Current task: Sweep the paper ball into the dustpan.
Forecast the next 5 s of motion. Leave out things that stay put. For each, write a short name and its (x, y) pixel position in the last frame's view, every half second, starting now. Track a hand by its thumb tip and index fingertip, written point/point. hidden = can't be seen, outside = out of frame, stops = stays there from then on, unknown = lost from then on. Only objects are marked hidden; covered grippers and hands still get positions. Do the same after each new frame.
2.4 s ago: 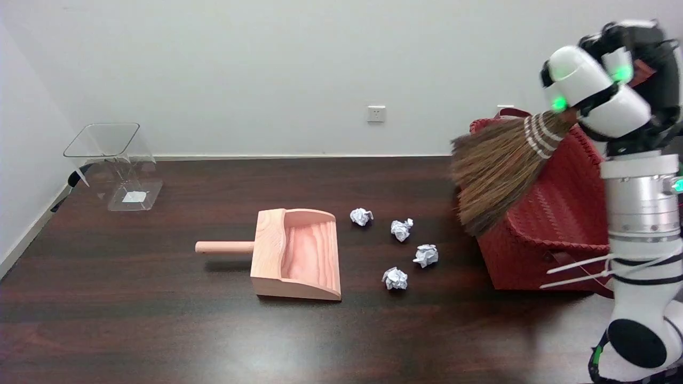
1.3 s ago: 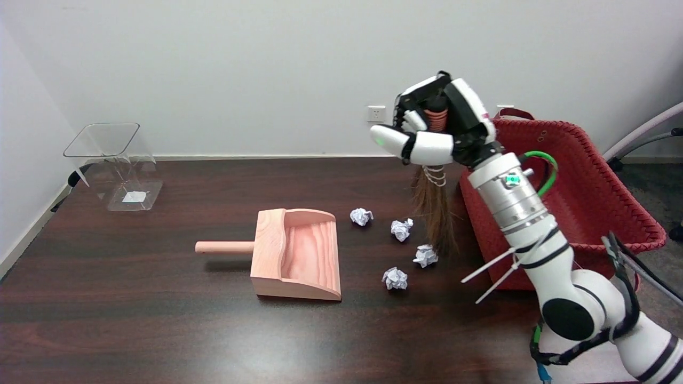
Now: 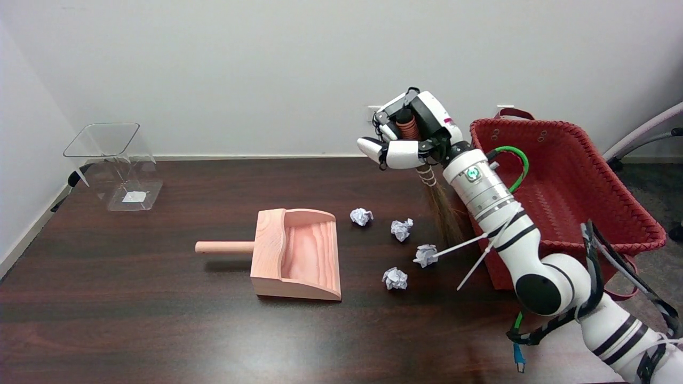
brown straw hand broom: (432, 187) (426, 210) (426, 218) (417, 222) (385, 236) (366, 234) (343, 229) (353, 211) (372, 189) (391, 167) (393, 187)
crumpled white paper ball: (401, 229) (401, 229) (401, 229) (399, 229) (377, 228) (354, 231) (312, 242) (302, 243) stops
crumpled white paper ball: (426, 255) (426, 255) (430, 254) hidden hidden hidden (365, 256) (364, 259) (362, 264) (360, 268) (360, 269)
crumpled white paper ball: (395, 278) (395, 278) (395, 278) (395, 278) (386, 277) (365, 277) (343, 270) (327, 267) (314, 266) (300, 264) (298, 263)
white and black robot hand: (359, 142)/(391, 135) (353, 167)/(386, 163) (356, 174)/(390, 169) (346, 174)/(381, 172) (314, 188)/(347, 185) (295, 183)/(329, 182) (278, 167)/(320, 167) (298, 142)/(343, 145) (329, 113)/(374, 120) (359, 85)/(406, 96) (357, 108)/(402, 116)

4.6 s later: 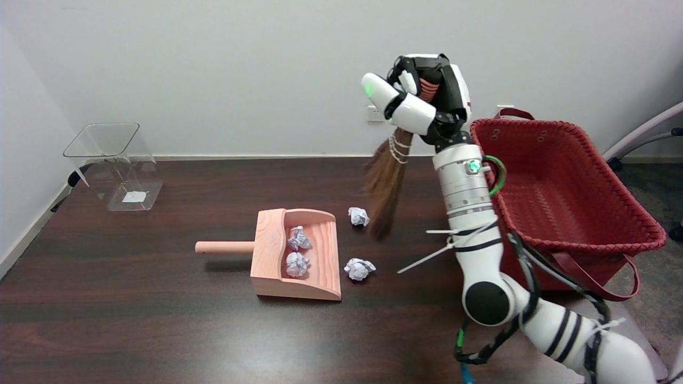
brown straw hand broom: (395, 162) (393, 193) (391, 224) (364, 235) (330, 231) (332, 210) (351, 199) (370, 188) (384, 179) (377, 179) (369, 190)
crumpled white paper ball: (360, 269) (360, 269) (360, 269) (350, 268) (307, 275) stops
white and black robot hand: (365, 79)/(412, 91) (355, 116)/(399, 122) (345, 153)/(386, 154) (312, 164)/(355, 164) (281, 156)/(330, 157) (295, 125)/(345, 131) (311, 120)/(356, 123) (327, 115)/(368, 114) (337, 113)/(374, 109) (322, 122)/(359, 116) (308, 138)/(344, 130)

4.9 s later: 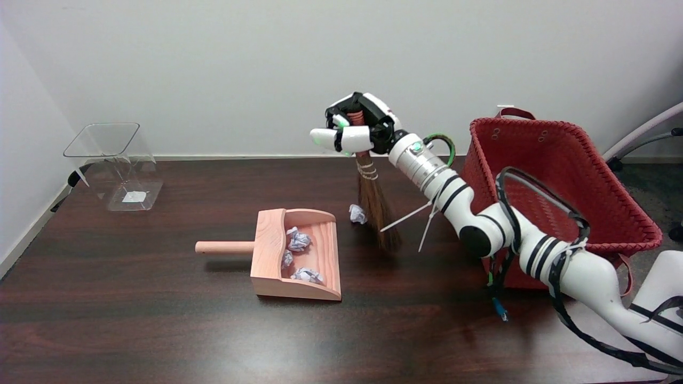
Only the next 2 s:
brown straw hand broom: (371, 186) (360, 206) (347, 215) (336, 217) (335, 203)
crumpled white paper ball: (357, 214) (348, 218) (327, 236) (305, 252) (306, 251)
white and black robot hand: (311, 133)/(346, 126) (301, 152)/(337, 143) (293, 153)/(334, 146) (286, 144)/(332, 138) (292, 121)/(341, 118)

